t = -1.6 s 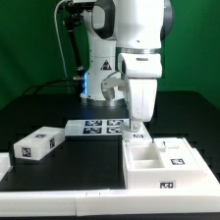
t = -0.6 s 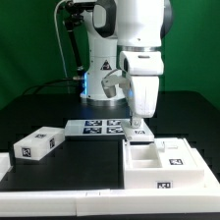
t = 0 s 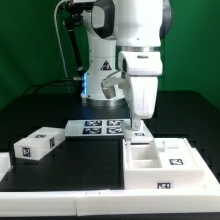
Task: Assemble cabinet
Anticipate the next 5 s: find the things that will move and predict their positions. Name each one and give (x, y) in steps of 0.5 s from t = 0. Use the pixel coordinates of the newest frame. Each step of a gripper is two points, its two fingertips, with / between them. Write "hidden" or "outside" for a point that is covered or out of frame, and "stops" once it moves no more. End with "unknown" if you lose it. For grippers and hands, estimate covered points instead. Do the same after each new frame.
white cabinet door with handle: (137, 131) (135, 131) (133, 131) (136, 131) (134, 131) (133, 132) (133, 132) (132, 132) (131, 131) (127, 132) (130, 132)
white cabinet body: (161, 165) (161, 165) (160, 165) (160, 165) (160, 165) (159, 165) (159, 165) (158, 165) (157, 165) (153, 165) (154, 165)
gripper: (135, 128)/(135, 127) (133, 128)/(133, 127) (131, 129)/(131, 127) (134, 128)/(133, 127) (135, 129)/(135, 128) (130, 129)/(130, 128) (132, 129)/(132, 128) (130, 129)/(130, 128) (129, 128)/(129, 127) (126, 128)/(125, 127) (128, 129)/(128, 128)

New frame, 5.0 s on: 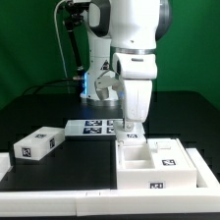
white cabinet door with handle: (130, 132) (128, 131) (126, 131) (125, 130) (127, 130) (129, 130) (128, 131) (125, 133) (125, 134) (124, 133) (123, 132)
white cabinet body: (154, 165) (153, 165) (151, 165) (150, 165) (150, 165) stops
gripper: (128, 129)/(128, 128) (124, 128)/(123, 127) (122, 125)/(122, 124) (122, 127)/(122, 125) (121, 128)/(120, 127) (123, 129)/(122, 128) (125, 128)/(124, 127) (124, 129)/(123, 128) (123, 131)/(123, 130) (123, 131)/(122, 130) (121, 130)/(121, 129)

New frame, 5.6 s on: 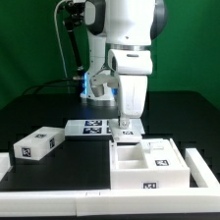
white cabinet door with handle: (125, 130) (126, 133) (126, 132) (125, 132) (126, 132) (123, 132) (119, 133) (118, 131) (120, 131) stops
gripper: (123, 127)/(123, 126) (125, 129)/(124, 128) (125, 129)/(124, 128) (123, 129)/(123, 128) (124, 129)/(124, 128) (122, 130)/(121, 128) (118, 130)/(117, 129) (115, 129)/(115, 128) (119, 126)/(119, 125) (119, 129)/(118, 128) (118, 130)/(117, 128)

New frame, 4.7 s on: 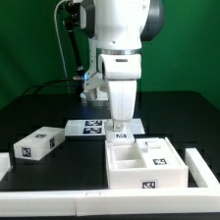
white cabinet door with handle: (119, 132) (121, 132) (120, 133) (120, 133) (119, 133) (118, 135) (118, 138) (118, 139) (121, 143) (126, 148) (131, 154)
gripper: (117, 129)/(117, 128) (119, 129)/(118, 128) (118, 129)/(118, 128) (118, 130)/(118, 129) (118, 130)/(118, 129) (115, 131)/(115, 130) (116, 135)/(115, 134) (116, 135)/(116, 134) (118, 140)/(117, 139) (121, 146)/(120, 145) (129, 152)/(128, 151)

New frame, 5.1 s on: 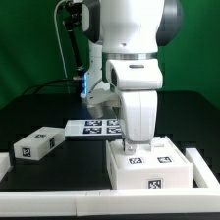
gripper: (129, 152)/(128, 151) (128, 152)/(128, 151) (129, 154)/(125, 147) (123, 145)/(117, 133) (114, 120)/(119, 115) (110, 120)/(122, 115) (106, 122)/(136, 118) (104, 125)/(140, 120) (108, 143)/(147, 137) (109, 149)/(148, 143) (111, 159)/(149, 153)

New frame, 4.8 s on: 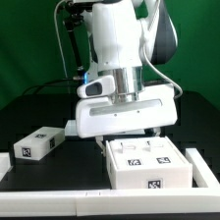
white cabinet door with handle: (130, 154) (129, 153) (129, 153) (127, 150) (127, 145) (132, 140) (136, 140) (130, 142) (130, 150) (130, 158) (130, 160)
white cabinet body: (147, 165) (147, 164) (146, 163) (143, 160) (140, 154) (142, 146) (146, 144) (146, 144) (147, 148) (147, 152) (147, 152)
gripper: (110, 154)/(149, 148) (111, 161)/(149, 155) (121, 160)/(141, 157) (125, 159)/(130, 158) (121, 141)/(121, 141) (121, 118)/(122, 118) (133, 110)/(133, 110) (147, 105)/(147, 105) (152, 104)/(152, 104) (149, 104)/(156, 102) (102, 118)/(136, 113)

